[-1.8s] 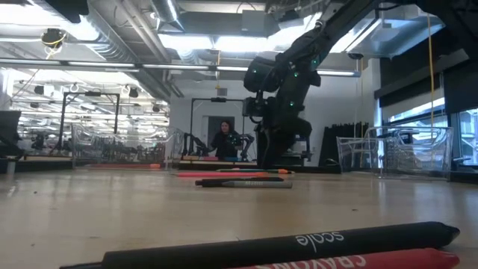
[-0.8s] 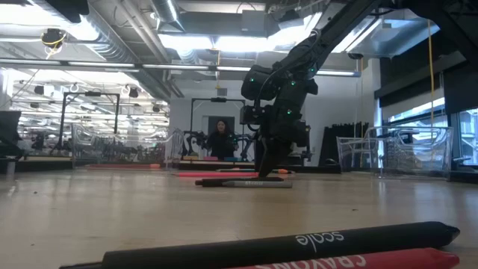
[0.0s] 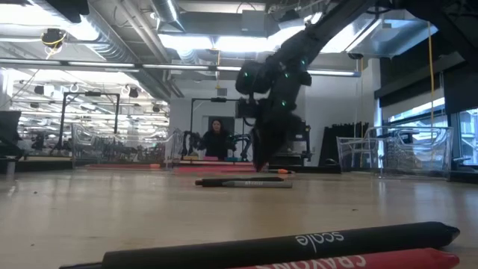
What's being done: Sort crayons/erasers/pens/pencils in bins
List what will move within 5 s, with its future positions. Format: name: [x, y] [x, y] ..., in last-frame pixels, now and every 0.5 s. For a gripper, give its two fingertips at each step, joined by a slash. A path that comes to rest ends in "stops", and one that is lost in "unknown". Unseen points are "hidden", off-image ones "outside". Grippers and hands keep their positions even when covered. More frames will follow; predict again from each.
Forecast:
pink pencil: [217, 170] [211, 128] [197, 102] [191, 88] [190, 87] stops
robot's left gripper: [80, 22]/[86, 17] [111, 42]/[114, 40] [134, 55]/[134, 56] [137, 59]/[137, 59] [137, 59]/[137, 59] [145, 64]/[145, 65] [159, 69]/[159, 69] [159, 73]/[159, 73] [161, 73]/[161, 73] [159, 82]/[158, 82] [159, 82]/[158, 83]
robot's right gripper: [257, 167]/[256, 167] [247, 127]/[246, 128] [231, 99]/[230, 99] [228, 92]/[227, 92] [227, 92]/[227, 92] [226, 91]/[225, 91] stops

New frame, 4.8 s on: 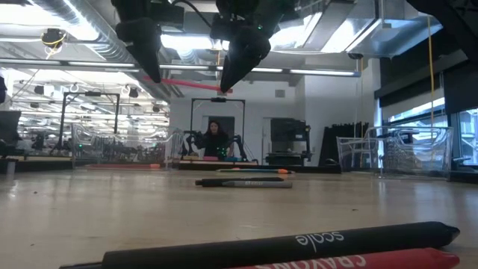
pink pencil: [187, 84] [187, 84] [187, 84] [186, 84] [171, 81] [138, 108] [135, 125] [134, 149] [132, 166] stops
robot's left gripper: [159, 82]/[158, 82] [157, 88]/[156, 89] [155, 92]/[155, 92] [155, 92]/[155, 92] [148, 85]/[148, 85] [107, 106]/[107, 106] [115, 127]/[115, 127] [114, 133]/[114, 134] [115, 132]/[117, 134] [133, 102]/[135, 103] [137, 80]/[138, 78]
robot's right gripper: [223, 89]/[222, 90] [223, 89]/[223, 90] [223, 89]/[222, 90] [225, 90]/[224, 91] [241, 70]/[240, 72] [242, 52]/[242, 55] [241, 51]/[241, 54] [241, 51]/[241, 54] [241, 51]/[241, 55] [261, 66]/[258, 72] [282, 104]/[271, 107]

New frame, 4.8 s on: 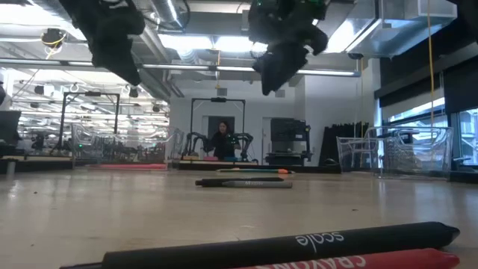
black pen: [240, 182] [240, 182] [240, 182] [240, 182] [240, 182] [239, 181] [236, 181] [232, 177] [218, 148] [201, 112] [199, 106]
robot's left gripper: [138, 85]/[139, 84] [140, 72]/[142, 70] [141, 68]/[142, 66] [140, 69]/[141, 67] [140, 69]/[141, 67] [139, 70]/[140, 68] [138, 70]/[139, 68] [138, 70]/[139, 68] [138, 70]/[139, 68] [152, 55]/[152, 52] [152, 60]/[153, 57]
robot's right gripper: [274, 90]/[266, 94] [282, 122]/[269, 124] [257, 135]/[244, 133] [241, 157]/[229, 154] [245, 175]/[233, 173] [243, 186]/[234, 181] [242, 185]/[239, 185] [238, 181]/[236, 180] [213, 143]/[212, 143] [194, 103]/[193, 103] [197, 106]/[197, 106]

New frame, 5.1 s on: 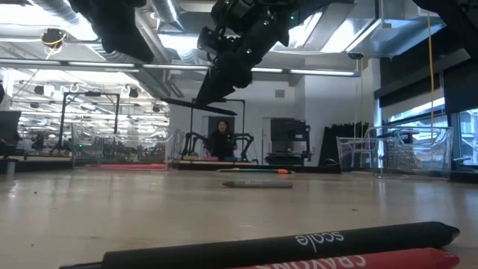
robot's left gripper: [152, 61]/[153, 59] [157, 85]/[157, 84] [160, 99]/[159, 100] [160, 100]/[160, 101] [166, 97]/[165, 98] [165, 98]/[165, 98] [165, 98]/[165, 98] [165, 98]/[165, 98] [167, 97]/[167, 97] [172, 93]/[171, 93] [175, 88]/[175, 88]

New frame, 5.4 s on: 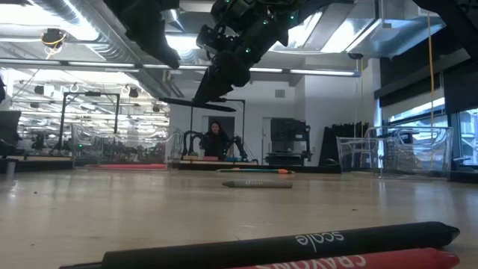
black pen: [197, 105] [196, 103] [195, 102] [195, 102] [195, 103] [195, 103] [196, 103] [196, 103] [162, 101] [97, 68] hidden
robot's left gripper: [178, 68]/[178, 67] [175, 86]/[175, 85] [173, 96]/[172, 96] [171, 97]/[171, 97] [169, 100]/[168, 101] [169, 101]/[168, 101] [169, 101]/[168, 102] [168, 102]/[168, 102] [139, 99]/[139, 99] [54, 43]/[55, 40] outside
robot's right gripper: [195, 104]/[195, 103] [193, 101]/[193, 101] [193, 102]/[193, 101] [193, 102]/[193, 101] [193, 101]/[193, 101] [193, 101]/[193, 101] [193, 101]/[193, 101] [193, 101]/[193, 101] [222, 98]/[221, 96] [238, 67]/[237, 67] [237, 65]/[237, 65]

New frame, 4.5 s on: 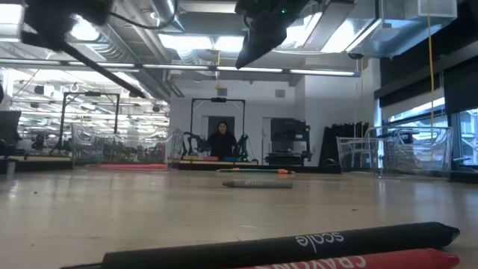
robot's left gripper: [63, 50]/[64, 48] outside outside outside outside outside outside [99, 23]/[102, 14] [116, 39]/[118, 33] [119, 42]/[120, 37] [119, 42]/[120, 37]
robot's right gripper: [238, 67]/[237, 67] [237, 65]/[237, 65] [237, 65]/[237, 65] [235, 61]/[234, 63] [235, 62]/[234, 63] [236, 62]/[235, 63] [248, 62]/[247, 63] [288, 58]/[283, 65] [288, 102]/[279, 106] [286, 117]/[274, 121] [283, 145]/[272, 146]

